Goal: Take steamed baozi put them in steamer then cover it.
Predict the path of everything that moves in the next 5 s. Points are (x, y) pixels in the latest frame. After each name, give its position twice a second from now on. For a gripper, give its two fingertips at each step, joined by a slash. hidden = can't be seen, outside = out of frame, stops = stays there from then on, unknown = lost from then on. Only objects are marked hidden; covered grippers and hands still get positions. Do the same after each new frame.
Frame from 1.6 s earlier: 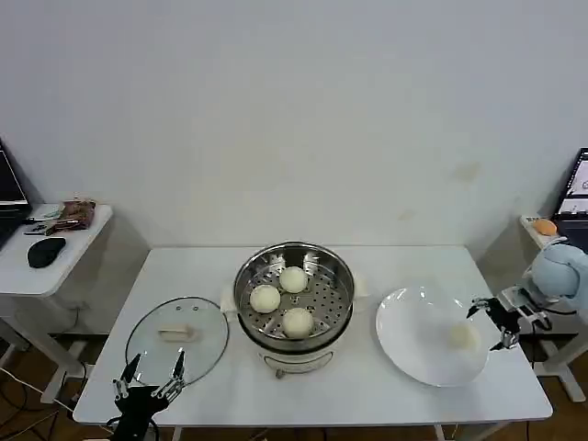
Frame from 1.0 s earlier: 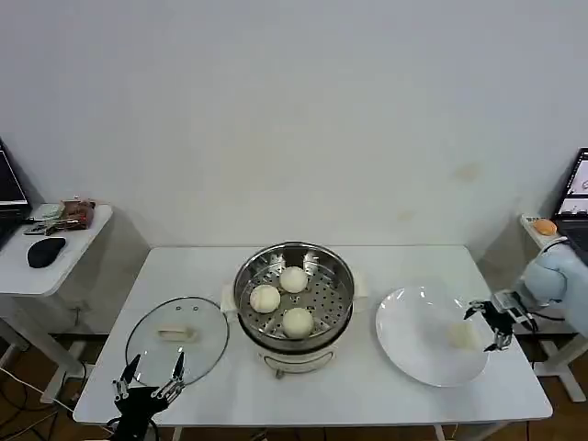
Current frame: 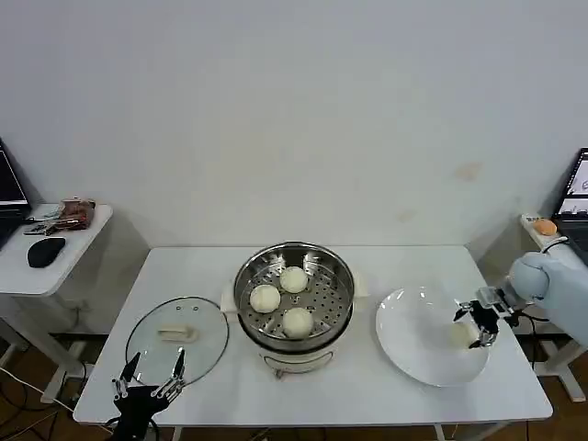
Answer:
white baozi: (463, 335) (450, 317) (437, 299) (424, 281) (382, 265) (339, 248) (329, 261) (320, 274) (319, 283) (321, 291) (321, 292)
robot's right gripper: (465, 349)/(454, 327) (468, 349)/(456, 327) (462, 330)/(450, 306) (424, 294)/(413, 270) (378, 266)/(370, 241) (337, 264)/(331, 239) (322, 277)/(316, 253) (318, 290)/(313, 266) (319, 299)/(314, 275) (321, 306)/(316, 282) (319, 305)/(314, 277)

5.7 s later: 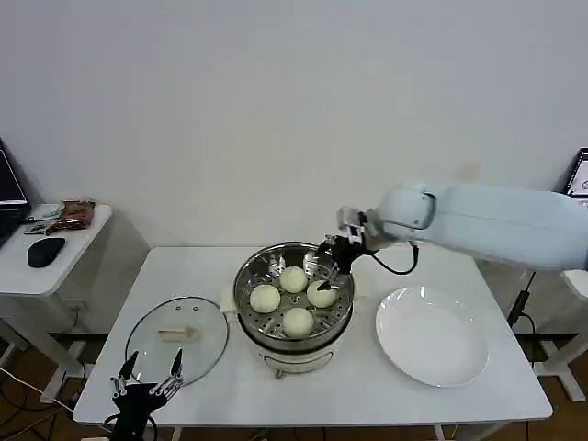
robot's left gripper: (140, 346)/(179, 344) (136, 343)/(174, 340) (131, 345)/(170, 341) (125, 339)/(165, 337) (130, 336)/(170, 340) (137, 333)/(172, 348) (158, 337)/(178, 357) (161, 340)/(173, 359) (162, 330)/(170, 348) (164, 320)/(171, 338) (167, 314)/(174, 332)
robot's right gripper: (313, 286)/(312, 256) (333, 252)/(343, 221) (364, 216)/(385, 189) (398, 220)/(431, 204) (432, 271)/(466, 263) (446, 299)/(482, 292) (449, 311)/(485, 305) (448, 319)/(483, 312) (445, 324)/(480, 317) stops

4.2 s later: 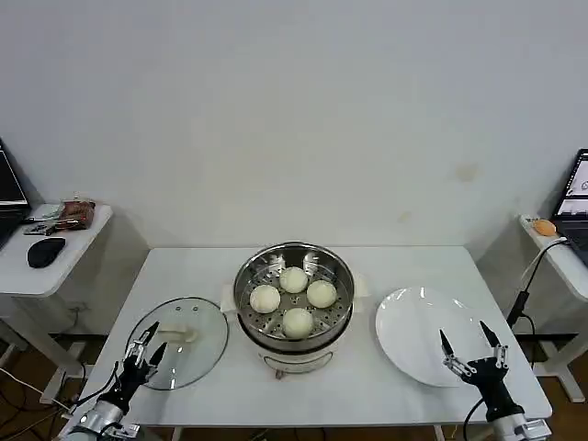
glass lid with cream handle: (177, 342) (177, 342) (177, 342) (178, 342) (178, 342) (178, 343) (170, 326) (160, 306) (150, 285) (160, 276) (179, 272)
robot's left gripper: (163, 326)/(171, 345) (165, 317)/(172, 335) (170, 313)/(176, 330) (178, 313)/(182, 326) (179, 319)/(181, 323) (183, 323)/(183, 323) (172, 310)/(172, 310) (158, 281)/(158, 281) (152, 261)/(152, 261) (163, 248)/(163, 248) (184, 246)/(184, 246)
robot's right gripper: (444, 325)/(479, 318) (444, 326)/(478, 319) (445, 328)/(479, 321) (445, 333)/(480, 326) (445, 333)/(480, 326) (452, 333)/(487, 326) (451, 332)/(486, 324) (452, 330)/(488, 322) (452, 331)/(489, 323) stops

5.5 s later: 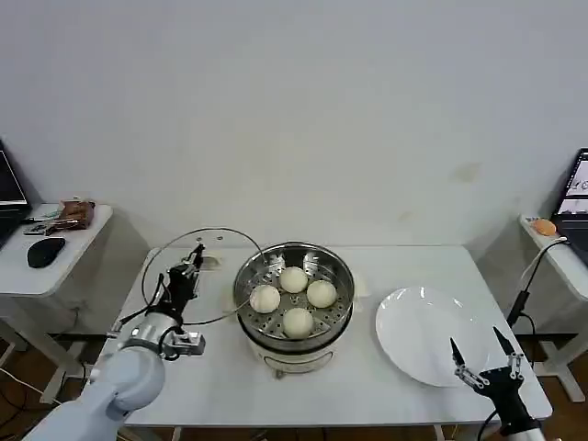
glass lid with cream handle: (204, 276) (231, 274) (257, 274) (274, 276) (284, 279) (290, 283) (293, 287) stops
robot's left gripper: (207, 249)/(207, 249) (234, 247)/(234, 247) (263, 249)/(263, 249) (282, 252)/(282, 252) (295, 252)/(295, 252) (300, 260)/(300, 260) (301, 261)/(301, 261) (301, 264)/(301, 264) (302, 253)/(304, 277) (292, 248)/(297, 273) (264, 237)/(289, 266)

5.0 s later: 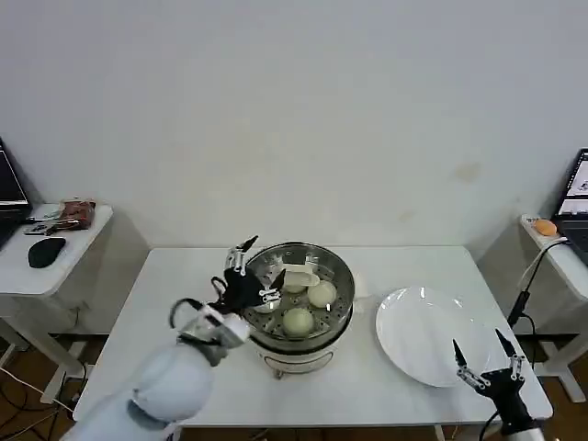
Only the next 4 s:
robot's left gripper: (264, 237)/(289, 266) (216, 231)/(250, 244) (159, 252)/(192, 255) (155, 297)/(189, 301) (159, 316)/(193, 321) (160, 320)/(194, 325) (163, 319)/(197, 324) stops
robot's right gripper: (457, 335)/(494, 327) (459, 331)/(495, 323) (462, 330)/(499, 325) (470, 341)/(505, 340) (467, 344)/(502, 343) (455, 340)/(488, 339) (442, 341)/(475, 339) stops

